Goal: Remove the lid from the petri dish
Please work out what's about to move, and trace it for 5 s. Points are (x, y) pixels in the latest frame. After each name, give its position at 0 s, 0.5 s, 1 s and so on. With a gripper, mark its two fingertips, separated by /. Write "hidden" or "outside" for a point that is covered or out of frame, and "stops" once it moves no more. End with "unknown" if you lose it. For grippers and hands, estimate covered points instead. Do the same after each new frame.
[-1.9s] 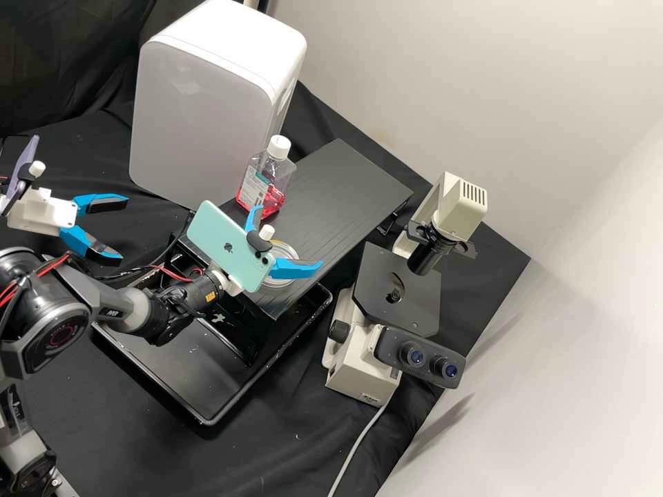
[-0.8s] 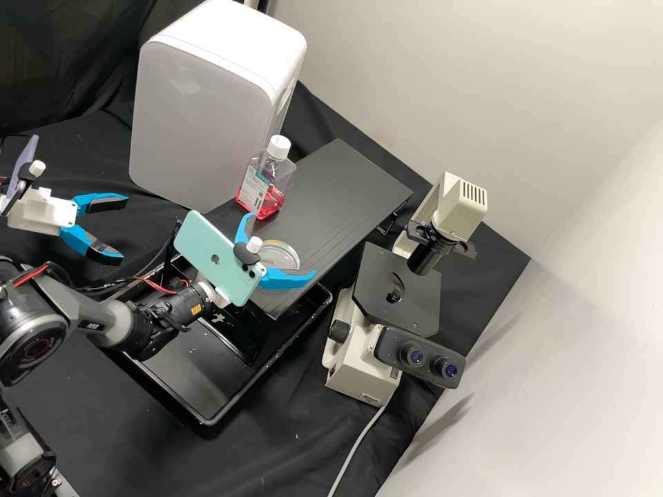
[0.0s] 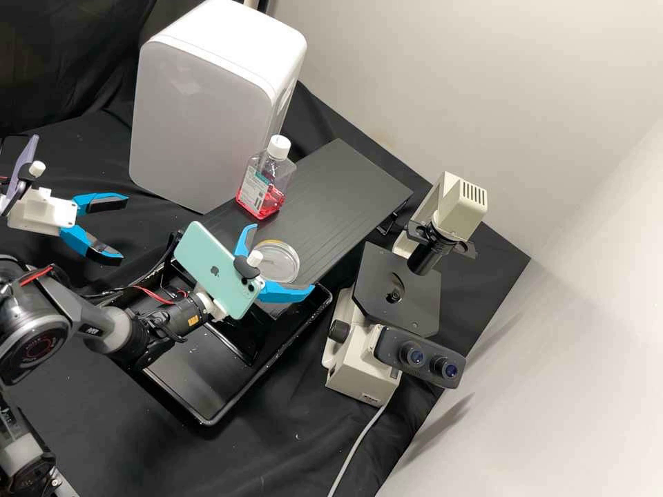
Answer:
robot's right gripper: (309, 290)/(255, 230) (300, 293)/(246, 234) (300, 300)/(248, 241) (301, 299)/(248, 242) (301, 299)/(248, 241) (296, 276)/(258, 239) (296, 276)/(258, 239) (296, 274)/(259, 237) (302, 286)/(246, 231) (306, 295)/(252, 237) (307, 310)/(258, 244)

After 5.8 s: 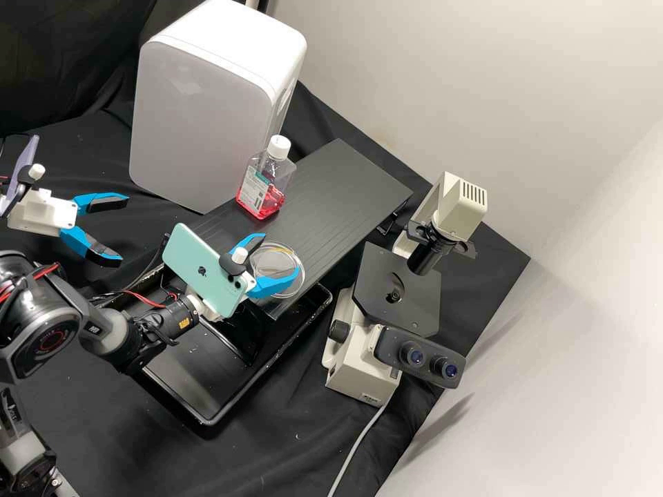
clear round petri dish lid: (279, 271) (279, 268) (279, 271) (278, 270) (278, 270) (278, 270) (278, 270) (278, 268) (277, 267) (276, 266) (265, 255)
robot's right gripper: (302, 286)/(246, 231) (307, 303)/(255, 241) (305, 307)/(256, 242) (301, 303)/(250, 240) (295, 290)/(261, 247) (297, 292)/(263, 249) (297, 292)/(264, 249) (282, 272)/(245, 232) (269, 259)/(229, 222) (266, 254)/(224, 219) (273, 264)/(211, 213)

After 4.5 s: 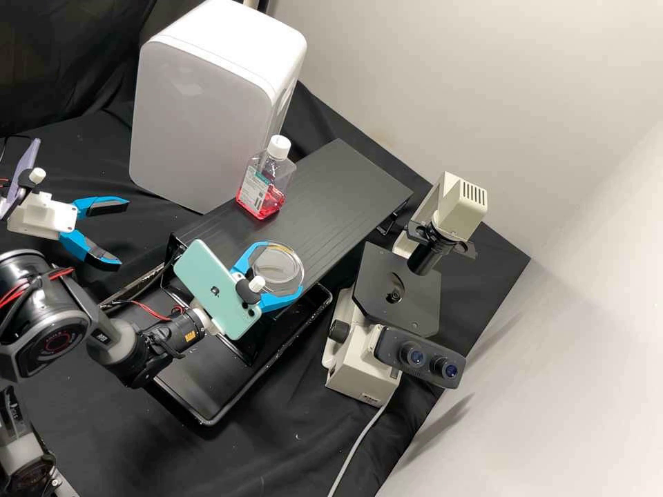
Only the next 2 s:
clear round petri dish lid: (277, 267) (265, 256) (254, 244) (245, 239) (246, 238)
robot's right gripper: (297, 291)/(264, 248) (275, 264)/(236, 226) (265, 255)/(224, 220) (266, 254)/(224, 220) (273, 265)/(211, 214)

